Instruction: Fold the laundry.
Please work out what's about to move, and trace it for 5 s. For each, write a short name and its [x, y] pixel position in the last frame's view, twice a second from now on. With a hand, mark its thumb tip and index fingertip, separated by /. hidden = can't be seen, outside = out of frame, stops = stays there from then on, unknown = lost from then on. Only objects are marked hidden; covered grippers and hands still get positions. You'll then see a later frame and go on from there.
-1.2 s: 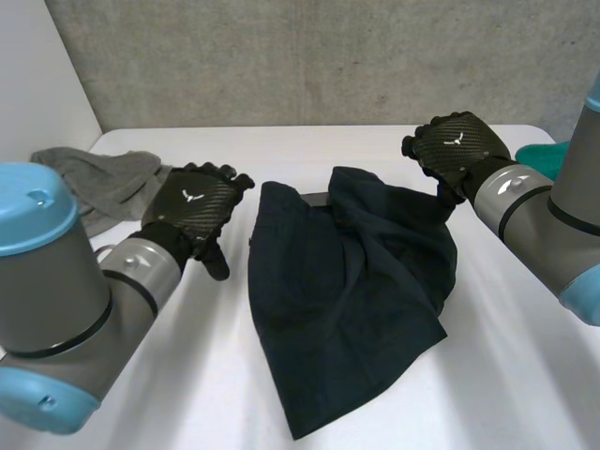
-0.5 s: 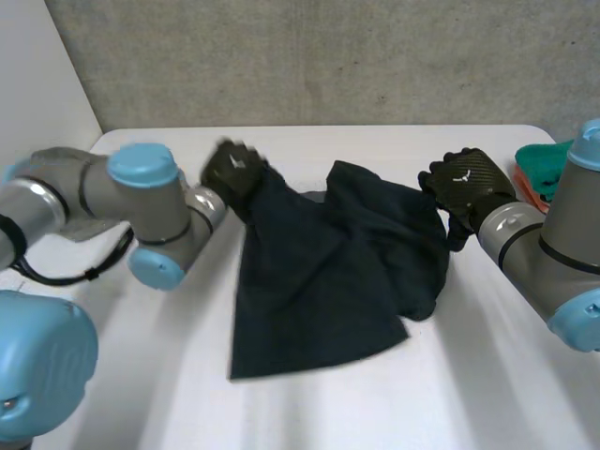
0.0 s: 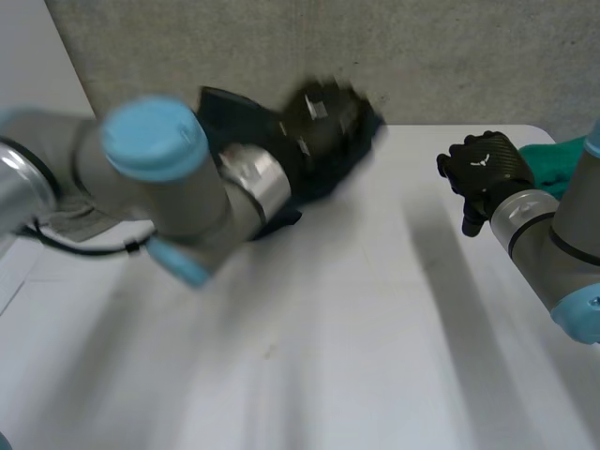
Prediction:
dark navy shorts: [279, 164] [275, 193] [272, 223] [280, 230] [295, 238] [305, 288] [300, 266] [295, 243] [291, 215] [304, 141] [286, 23]
left black-gloved robot hand: [357, 143]/[369, 118] [301, 197]/[312, 172] [244, 250]/[254, 225] [193, 189]/[202, 165] [157, 106]/[166, 73] [169, 208]/[180, 144] [185, 224]/[195, 174] [200, 239]/[210, 204] [168, 167]/[185, 127] [162, 134]/[175, 115] outside
right black-gloved robot hand: [470, 233]/[442, 172] [432, 234]/[408, 189] [394, 236]/[375, 206] [398, 166]/[385, 141] [423, 96]/[411, 62] [424, 199]/[394, 132] [423, 212]/[397, 159] [422, 225]/[399, 186] [442, 165]/[417, 133] [437, 142]/[419, 120] outside

